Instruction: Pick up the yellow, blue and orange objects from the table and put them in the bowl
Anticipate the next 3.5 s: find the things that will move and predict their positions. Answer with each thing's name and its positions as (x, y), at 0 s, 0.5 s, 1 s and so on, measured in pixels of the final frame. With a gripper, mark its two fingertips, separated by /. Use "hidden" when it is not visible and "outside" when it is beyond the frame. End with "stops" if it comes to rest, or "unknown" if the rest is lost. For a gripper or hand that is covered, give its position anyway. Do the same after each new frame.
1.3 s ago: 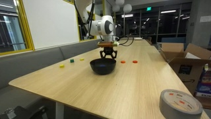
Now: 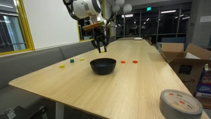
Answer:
small yellow block: (103, 52) (101, 57) (99, 62) (97, 66) stops
gripper: (106, 52)/(101, 53) (103, 55)/(97, 56) (105, 60)/(97, 61) (99, 53)/(87, 54) (79, 44)/(67, 47) (65, 37)/(55, 40) (57, 29)/(46, 32) (57, 27)/(46, 30)

